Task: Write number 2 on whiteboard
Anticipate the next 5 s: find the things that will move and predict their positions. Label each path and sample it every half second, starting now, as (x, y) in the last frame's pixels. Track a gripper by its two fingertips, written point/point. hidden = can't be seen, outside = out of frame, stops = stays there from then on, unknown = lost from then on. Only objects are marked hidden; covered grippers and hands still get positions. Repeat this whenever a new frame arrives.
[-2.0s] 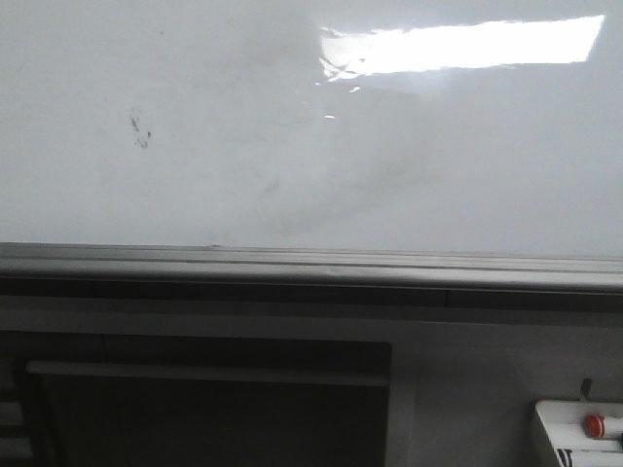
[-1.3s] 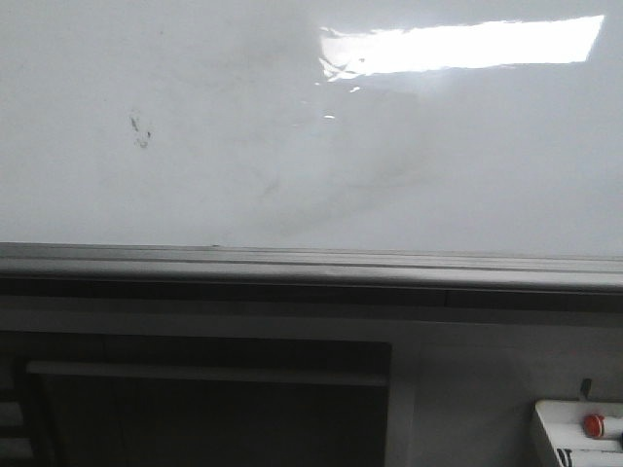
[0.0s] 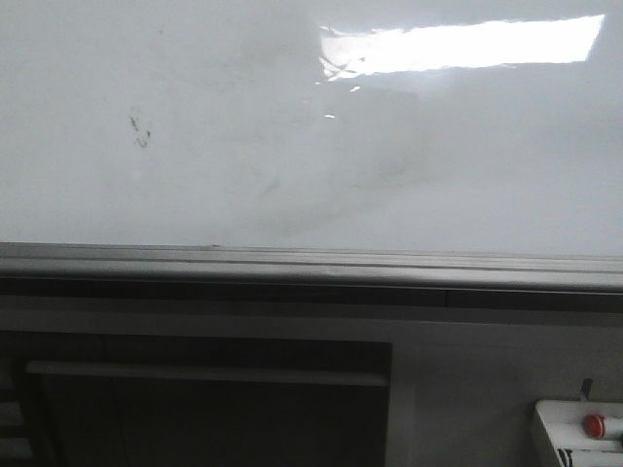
black marker with taped red piece: hidden hidden hidden hidden hidden hidden (86, 8) (243, 10) (266, 0) (271, 0) (277, 0)
left gripper: outside outside outside outside outside outside (53, 78)/(47, 41) (189, 114)/(187, 63) (221, 92)/(216, 43) (225, 90)/(219, 41) (229, 71)/(222, 24)

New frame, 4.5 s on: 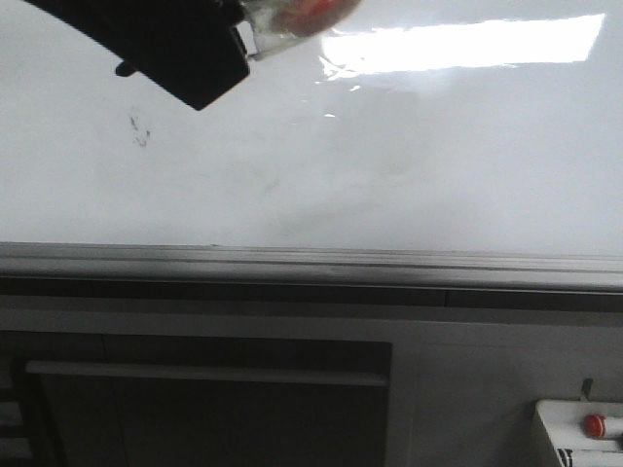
black marker with taped red piece: (271, 0) (277, 0) (355, 0) (369, 0) (370, 19) (369, 46) (378, 107) (422, 100) (371, 54) (320, 9) (315, 0)
left gripper: (225, 90)/(219, 41) (229, 71)/(222, 24) outside outside outside outside outside outside outside (272, 58)/(263, 15) (286, 58)/(275, 16)
right gripper: outside outside outside outside (364, 19)/(393, 28) (364, 37)/(394, 45) (371, 104)/(403, 109) (424, 102)/(458, 105) outside outside outside

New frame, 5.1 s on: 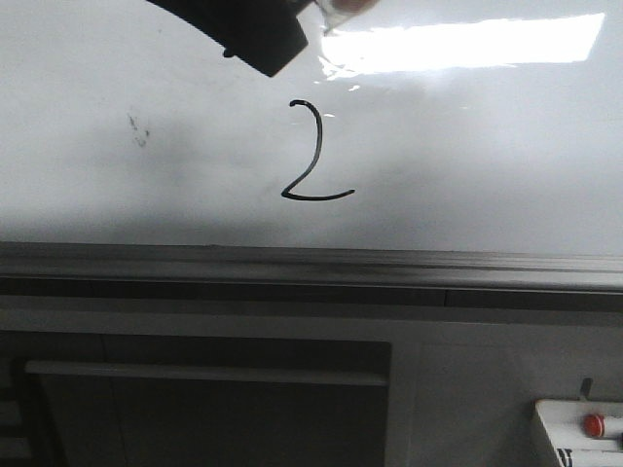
black marker with taped red piece: (316, 0) (318, 0) (319, 0) (243, 0) (131, 0) hidden hidden hidden hidden hidden hidden
left gripper: (289, 58)/(278, 17) (287, 60)/(277, 18) (287, 57)/(277, 17) (231, 41)/(221, 9) (144, 24)/(134, 3) outside outside outside outside outside outside

